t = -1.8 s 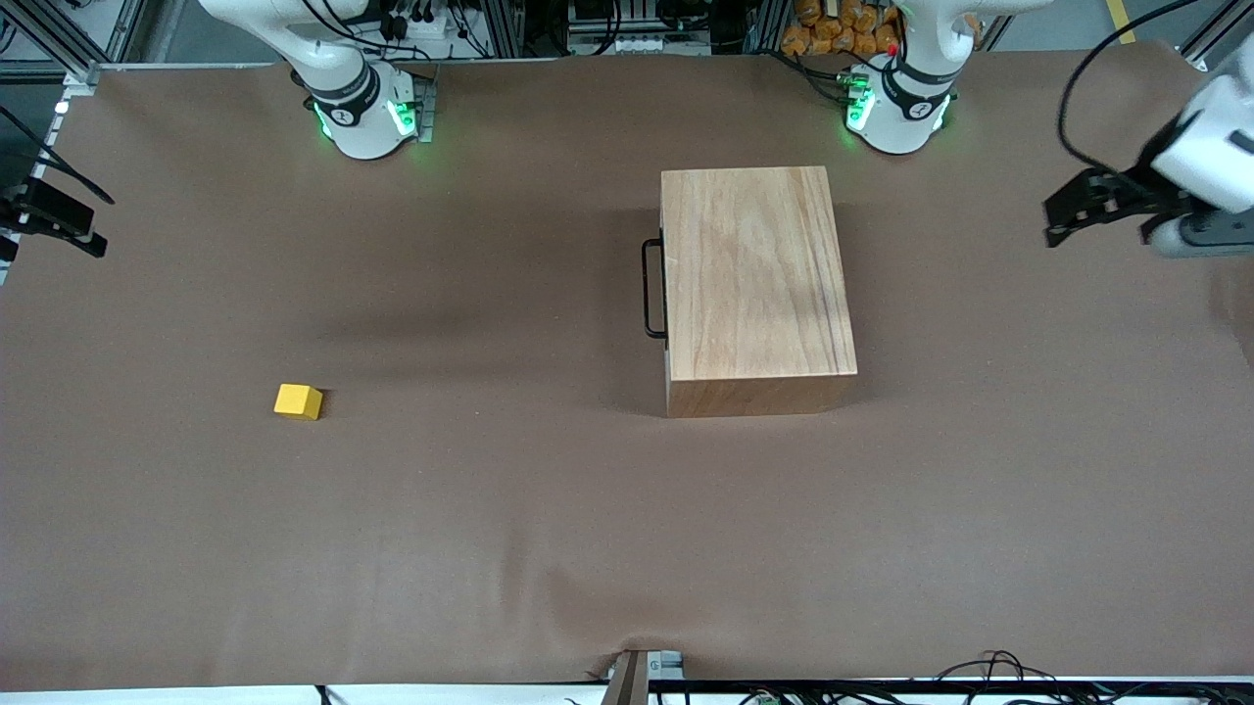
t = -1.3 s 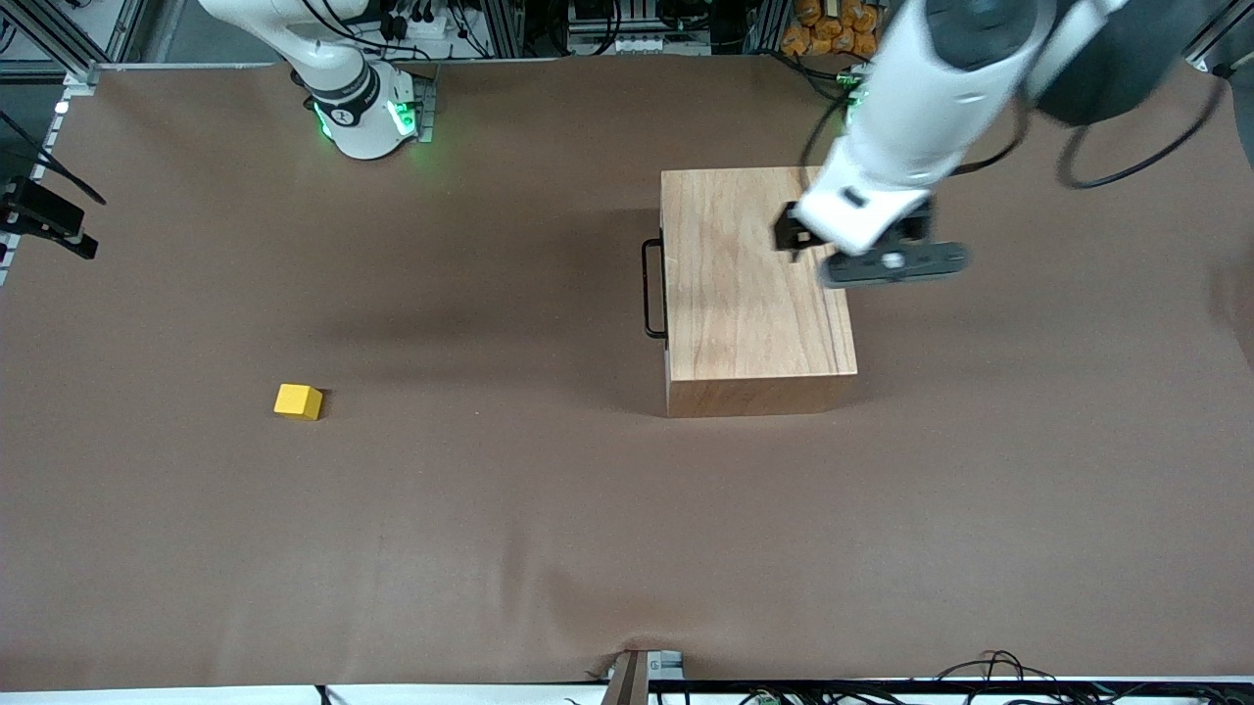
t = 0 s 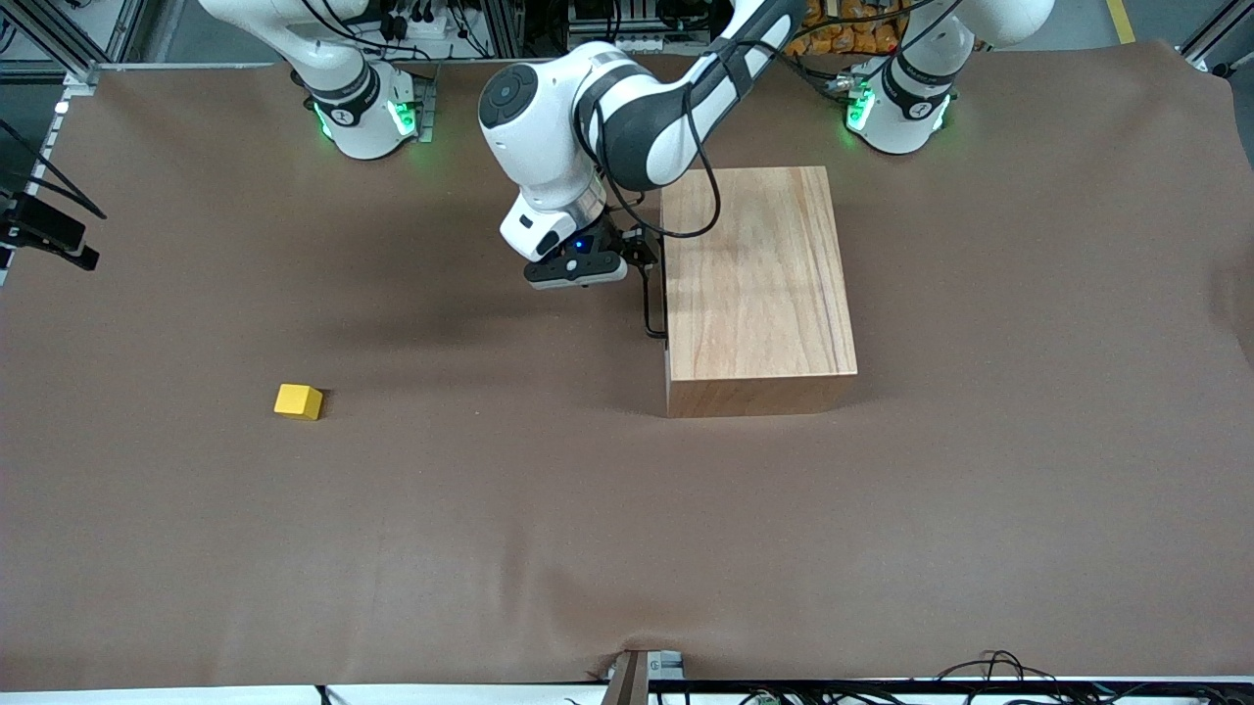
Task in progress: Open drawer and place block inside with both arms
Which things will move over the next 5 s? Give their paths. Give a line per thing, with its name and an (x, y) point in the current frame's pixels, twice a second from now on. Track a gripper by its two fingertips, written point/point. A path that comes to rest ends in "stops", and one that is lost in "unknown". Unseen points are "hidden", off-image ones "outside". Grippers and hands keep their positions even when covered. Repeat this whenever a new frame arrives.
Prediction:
wooden drawer with black handle: (745, 290) (745, 290) (745, 290) (745, 290) (741, 290) (728, 290) (714, 290) (701, 291) (688, 292) (667, 292) (648, 292)
robot's left gripper: (586, 280)/(642, 274) (593, 289)/(645, 282) (597, 290)/(647, 283) (599, 291)/(648, 285) (593, 293)/(643, 287) (574, 299)/(625, 292) (558, 303)/(611, 296) (546, 308)/(599, 301) (529, 307)/(584, 303) (507, 308)/(562, 304) (489, 307)/(545, 303)
robot's right gripper: (11, 261)/(93, 263) (26, 257)/(104, 262) (30, 255)/(107, 261) (41, 244)/(117, 250) (54, 231)/(128, 236) stops

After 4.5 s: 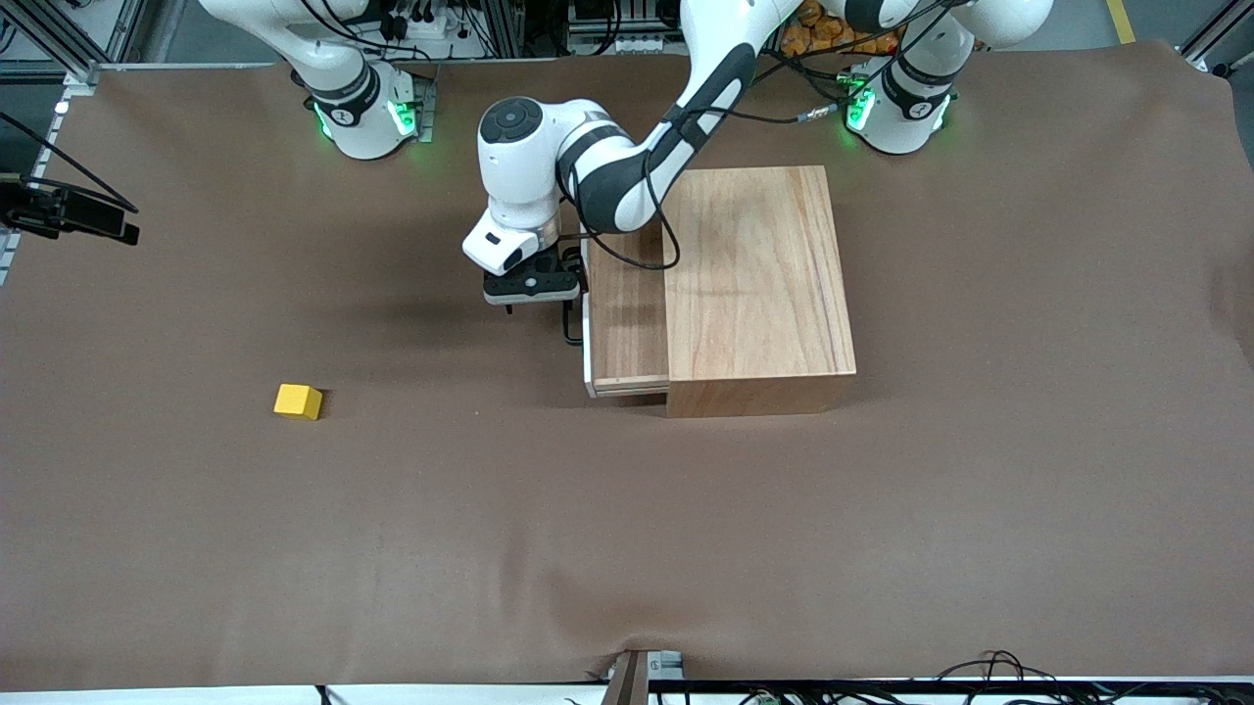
wooden drawer with black handle: (668, 292) (649, 292) stops
robot's left gripper: (508, 308)/(563, 304) (492, 308)/(547, 304) (485, 289)/(544, 281) (601, 249)/(673, 234) (771, 279)/(849, 257) (998, 214)/(1093, 201) (1116, 219)/(1217, 210) (1158, 226)/outside (1125, 225)/(1218, 221) (1133, 221)/(1226, 216) (1097, 219)/(1187, 218)
robot's right gripper: (62, 231)/(135, 236) (63, 232)/(136, 237) (66, 233)/(139, 238) (71, 236)/(144, 241) (101, 273)/(171, 276) (135, 302)/(200, 305) (176, 349)/(235, 349) (236, 373)/(291, 375) (269, 403)/(321, 401) (278, 404)/(323, 400) (285, 403)/(314, 401)

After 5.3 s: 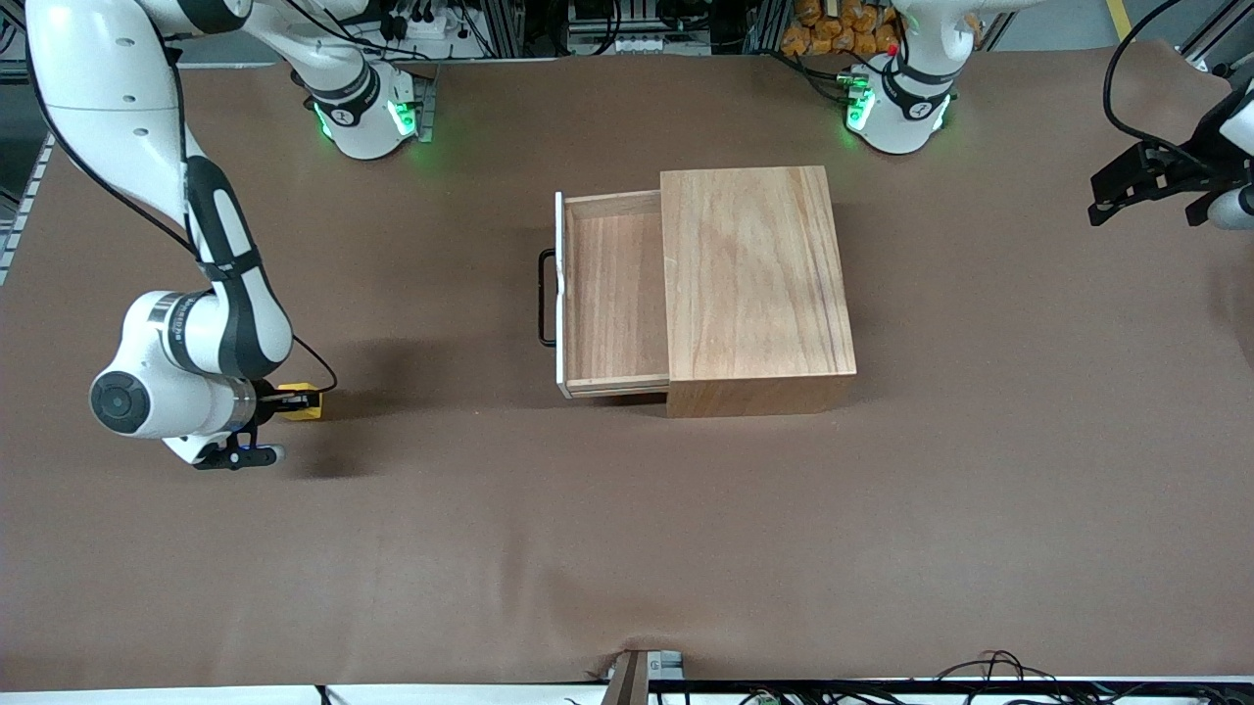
yellow block: (298, 401) (341, 392) (391, 379) (489, 338) (578, 303) (599, 300) (620, 296) (618, 322) stops
robot's left gripper: (1096, 218)/(1187, 217) (1098, 218)/(1189, 216) (1102, 218)/(1193, 216) (1108, 218)/(1198, 215) (1114, 217)/(1205, 214) (1115, 217)/(1206, 214) (1116, 216)/(1208, 213) (1130, 212)/(1221, 207) (1133, 211)/(1225, 205) stops
robot's right gripper: (283, 402)/(313, 400) (285, 395)/(317, 389) (373, 383)/(403, 372) (476, 333)/(510, 327) (560, 301)/(596, 298) (603, 287)/(638, 282) (595, 294)/(636, 290) (584, 293)/(642, 287) (500, 337)/(563, 330) (355, 380)/(422, 372) (165, 325)/(241, 319)

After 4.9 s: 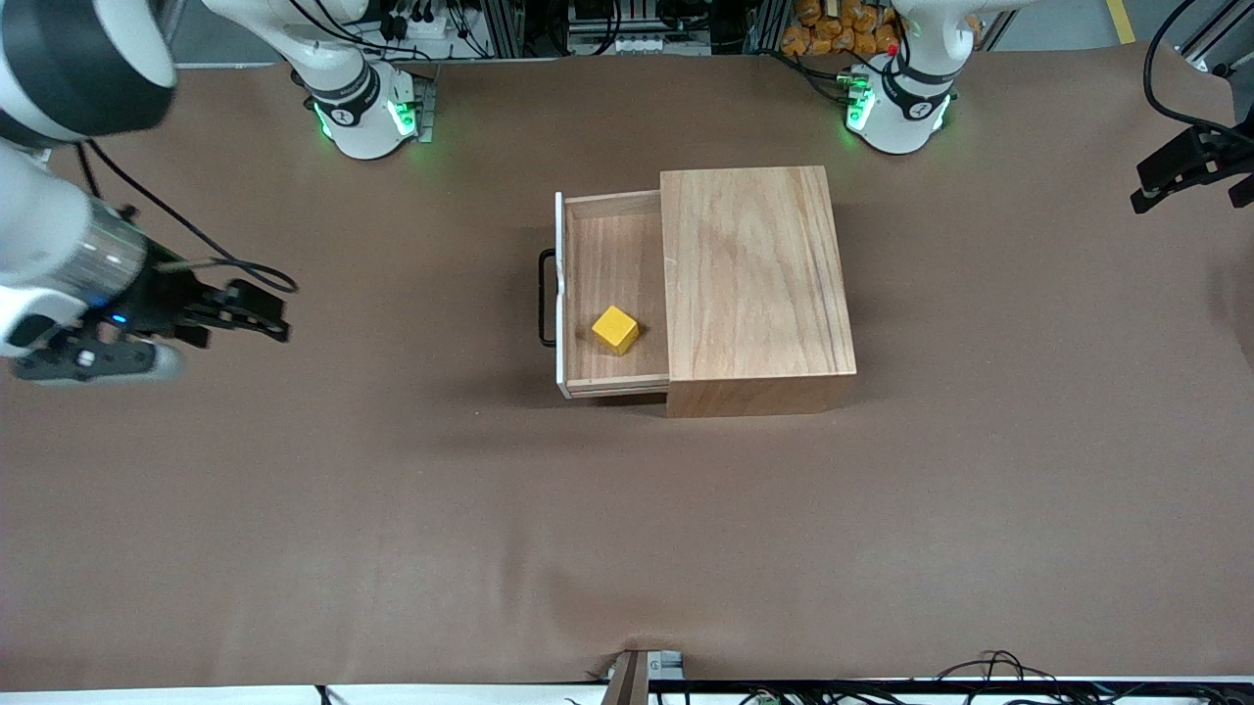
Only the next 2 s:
robot's right gripper: (203, 338)/(277, 332) (64, 264)/(145, 260) (36, 216)/(122, 214) (29, 203)/(111, 207) (33, 203)/(116, 207)

